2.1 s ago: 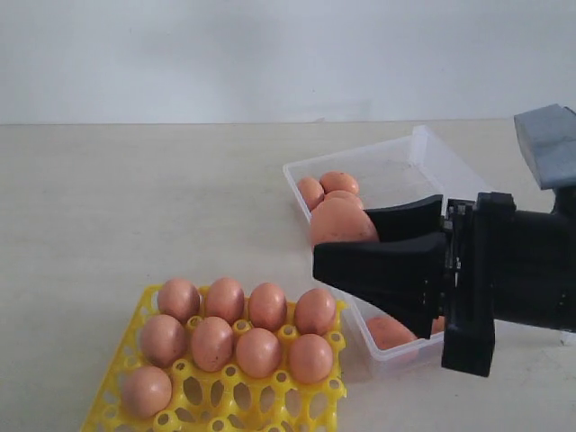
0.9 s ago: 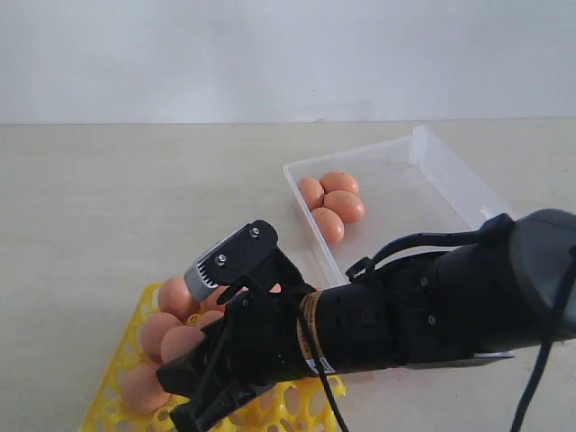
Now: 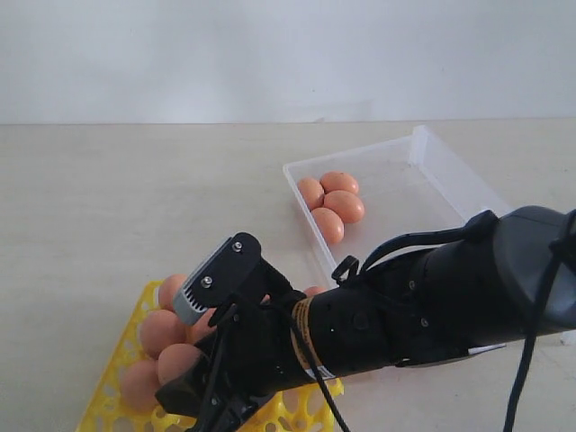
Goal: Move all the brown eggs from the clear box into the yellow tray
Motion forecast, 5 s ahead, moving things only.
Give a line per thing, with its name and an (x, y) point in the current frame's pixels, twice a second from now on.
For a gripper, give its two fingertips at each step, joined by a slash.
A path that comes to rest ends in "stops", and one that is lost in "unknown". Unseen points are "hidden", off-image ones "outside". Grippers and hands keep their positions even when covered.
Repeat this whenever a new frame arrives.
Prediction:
brown egg: (181, 367) (185, 378) (186, 383) (188, 386) (185, 387) (180, 386) stops
robot's right gripper: (165, 399)/(192, 362) (167, 402)/(198, 358) (164, 401)/(195, 357) (195, 361)/(231, 326) (211, 380)/(211, 380) (208, 375)/(208, 375) (299, 73)/(299, 73) (382, 233)/(382, 233) (347, 186)/(372, 172) (340, 189)/(361, 174) (331, 206)/(349, 186)

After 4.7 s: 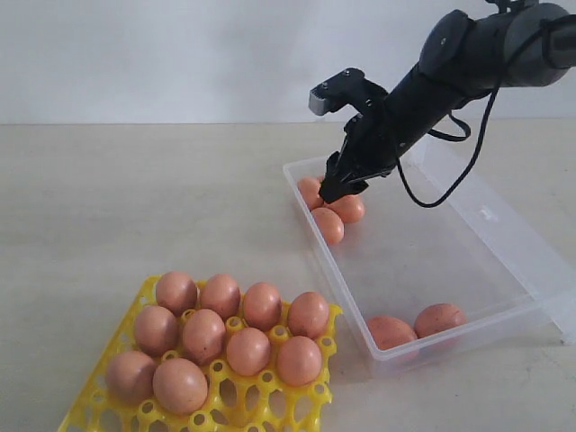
brown egg: (344, 206) (344, 206) (343, 204) (332, 205) (307, 209) (282, 213) (259, 261) (238, 331) (219, 371) (198, 389) (210, 388)
brown egg: (327, 226) (329, 230) (327, 232) (326, 233) hidden hidden hidden (330, 243) stops
robot's right gripper: (325, 196)/(344, 179) (335, 217)/(352, 198) (330, 219)/(347, 204) (323, 218)/(349, 217) (428, 172)/(464, 165) (286, 176)/(318, 159) (196, 341)/(219, 288) (206, 375)/(231, 347) (197, 387)/(220, 361) outside/(202, 391) (198, 426)/(220, 385)

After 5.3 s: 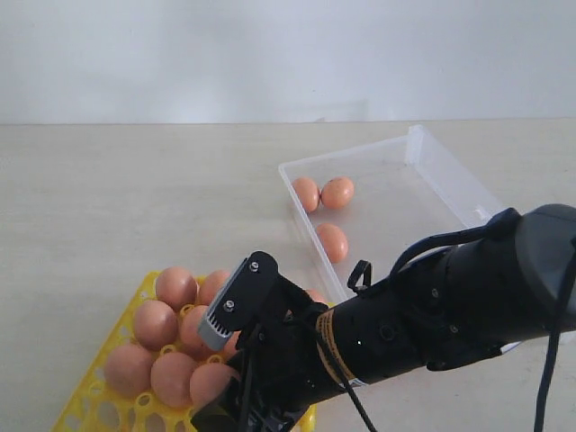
brown egg: (215, 387) (206, 391) (208, 397) hidden hidden hidden (229, 395) stops
robot's right gripper: (201, 425)/(222, 384) outside/(212, 387) (189, 430)/(214, 384) (190, 411)/(215, 364) (113, 279)/(148, 242) (387, 89)/(387, 89) (490, 155)/(490, 155) (350, 181)/(379, 186) (322, 208)/(348, 220) (320, 212)/(345, 223) (319, 213)/(343, 224)

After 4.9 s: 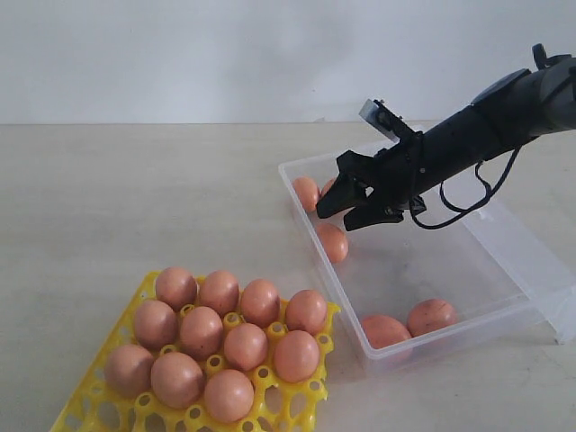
brown egg: (330, 243) (333, 245) (333, 246) (341, 230) (359, 194) (388, 156) (339, 128) hidden hidden hidden (205, 20)
robot's right gripper: (319, 212)/(343, 224) (317, 232)/(341, 244) (319, 238)/(336, 247) (327, 210)/(346, 216) (348, 167)/(369, 167) (413, 136)/(442, 128) (343, 98)/(371, 86) (208, 180)/(237, 144) (344, 99)/(375, 56) outside outside

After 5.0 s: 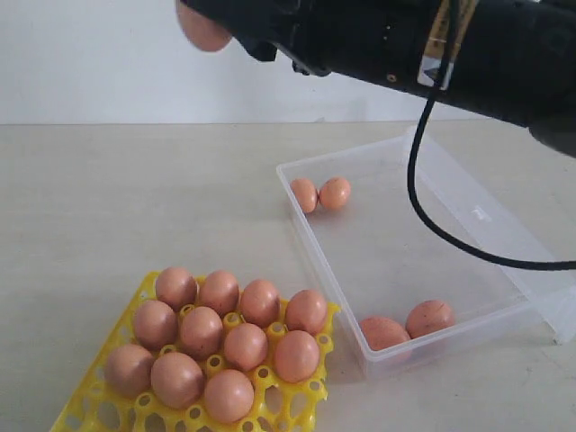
brown egg: (205, 20) (245, 228) (269, 363) (272, 385) (270, 390) (278, 404) stops
robot's right gripper: outside (230, 268)/(249, 249) (268, 374)/(285, 336) (259, 420)/(275, 377) (253, 403)/(270, 363) (249, 387)/(271, 348) (221, 366)/(244, 330) (278, 147)/(278, 147) (384, 167)/(384, 167) (356, 151)/(383, 153) (335, 183)/(365, 196)

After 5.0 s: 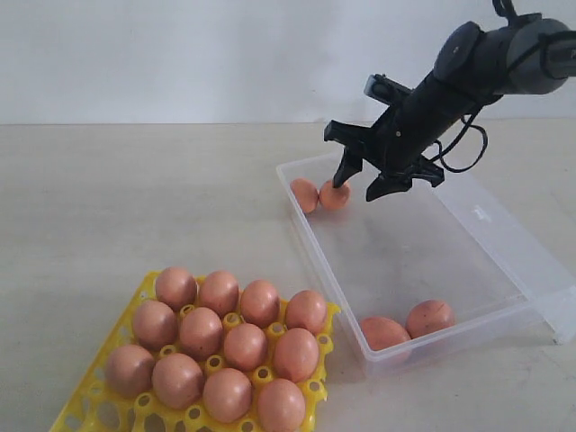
brown egg: (335, 194) (329, 197) (332, 191) (354, 169) (411, 188) (395, 216) hidden hidden hidden hidden (52, 405)
robot's right gripper: (335, 183)/(365, 196) (315, 183)/(341, 199) (321, 190)/(343, 201) (333, 152)/(357, 157) (386, 182)/(413, 181) (383, 205)/(413, 200) (333, 177)/(363, 168) (340, 89)/(374, 87) (86, 120)/(135, 105) outside/(2, 350) (26, 421)/(64, 379)

